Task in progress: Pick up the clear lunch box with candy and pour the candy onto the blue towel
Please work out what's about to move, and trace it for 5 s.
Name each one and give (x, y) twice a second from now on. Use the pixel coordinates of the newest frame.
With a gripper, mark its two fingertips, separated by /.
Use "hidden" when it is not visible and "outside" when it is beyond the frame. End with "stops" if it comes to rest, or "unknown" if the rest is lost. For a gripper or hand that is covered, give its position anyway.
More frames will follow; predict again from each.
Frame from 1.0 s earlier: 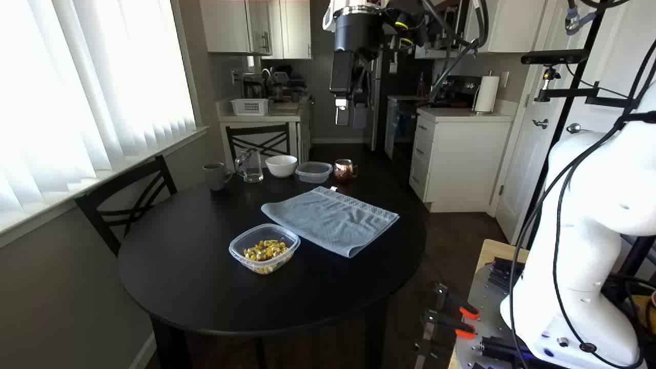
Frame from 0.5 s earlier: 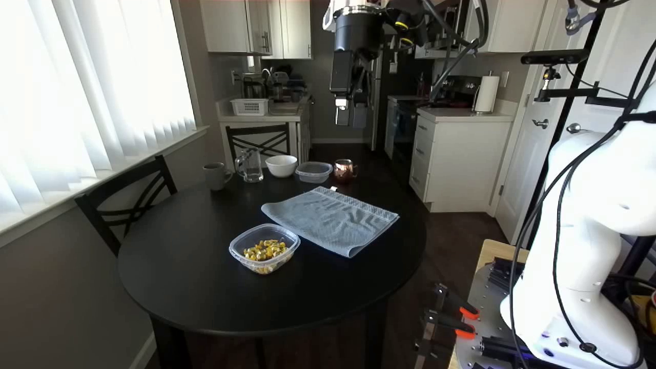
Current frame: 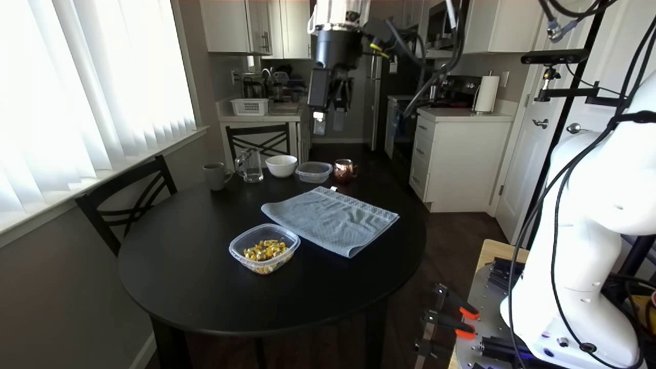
clear plastic lunch box: (264, 249) (264, 249) (264, 249) (264, 249) (264, 249) (264, 249) (261, 248) (253, 244) (244, 209) (256, 187) (299, 176)
gold-wrapped candies: (265, 252) (265, 252) (265, 252) (265, 252) (265, 252) (265, 252) (262, 252) (254, 248) (243, 218) (254, 196) (298, 186)
gripper: (339, 131)/(321, 135) (312, 174)/(293, 186) (302, 196)/(280, 204) (295, 210)/(272, 220) (297, 218)/(274, 229) (298, 226)/(282, 234) (288, 230)/(284, 233) (280, 229)/(277, 230) (268, 191)/(265, 192) (279, 169)/(276, 170) (312, 152)/(310, 154)

